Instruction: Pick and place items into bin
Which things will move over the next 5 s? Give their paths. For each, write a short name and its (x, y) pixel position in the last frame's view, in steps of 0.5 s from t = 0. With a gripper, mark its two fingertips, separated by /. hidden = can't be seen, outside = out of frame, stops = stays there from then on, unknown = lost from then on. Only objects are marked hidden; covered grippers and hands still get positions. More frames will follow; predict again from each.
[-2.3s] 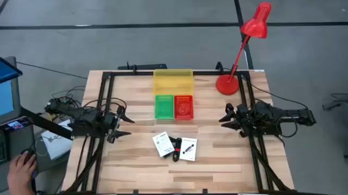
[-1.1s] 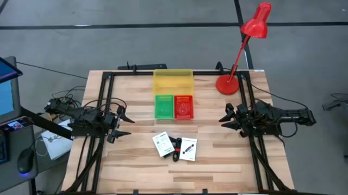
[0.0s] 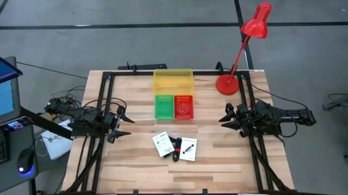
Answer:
robot's left gripper: (135, 123)/(131, 133) (135, 123)/(131, 133) (133, 121)/(130, 131) (128, 110)/(127, 121) (140, 112)/(140, 123) (146, 119)/(145, 129) (147, 122)/(146, 131) (146, 124)/(144, 131) (148, 127)/(145, 133) (152, 131)/(148, 136) (154, 133)/(151, 136)

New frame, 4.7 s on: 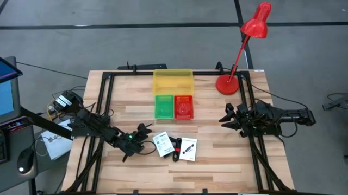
robot's left gripper: (152, 131)/(149, 136) (155, 133)/(151, 137) (155, 133)/(151, 137) (156, 135)/(152, 138) (157, 134)/(153, 137) stops

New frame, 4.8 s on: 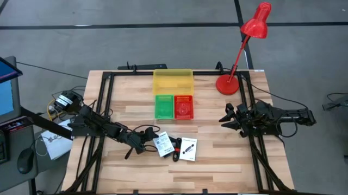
white printed leaflet: (163, 144) (164, 144) (164, 144) (164, 139) (165, 126) (161, 113) (158, 102) (158, 103) (157, 105) (160, 108) (163, 109)
robot's left gripper: (159, 137)/(155, 139) (158, 137)/(156, 138) (157, 137)/(156, 137) (158, 135)/(157, 136) (157, 124)/(157, 124) (152, 108)/(151, 109) (147, 101)/(147, 102) stops

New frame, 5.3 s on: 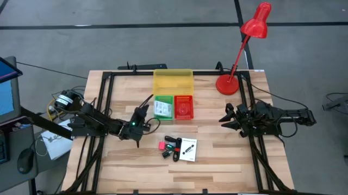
robot's left gripper: (149, 106)/(148, 108) (151, 127)/(151, 133) (144, 143)/(142, 150) (143, 141)/(141, 147) stops
robot's right gripper: (222, 125)/(219, 122) (222, 125)/(219, 122) (222, 125)/(219, 122) (222, 125)/(219, 122) (221, 125)/(219, 121) (222, 125)/(220, 120) (233, 111)/(231, 107) (236, 103)/(234, 99) (239, 85)/(240, 82) (227, 96)/(227, 91) (205, 104)/(206, 100)

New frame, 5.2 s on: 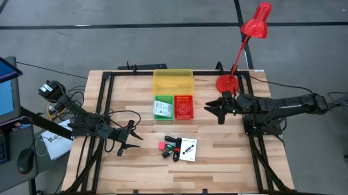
robot's right gripper: (204, 108)/(205, 104) (201, 125)/(204, 120) (198, 132)/(201, 128) (197, 139)/(200, 135) (195, 143)/(198, 139) stops

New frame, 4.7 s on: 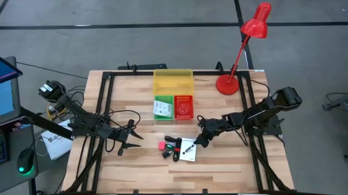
white booklet with product picture: (188, 150) (188, 150) (188, 150) (188, 150) (187, 151) (185, 151) (184, 150) (182, 150) (174, 126) (172, 101) (171, 95)
robot's right gripper: (193, 143)/(196, 140) (193, 143)/(196, 139) (193, 143)/(196, 139) (193, 143)/(196, 139) (191, 145)/(194, 141) (187, 148)/(189, 145) (188, 146)/(188, 145) (189, 143)/(189, 142) (183, 122)/(183, 122) (180, 97)/(181, 97) (176, 95)/(176, 95)

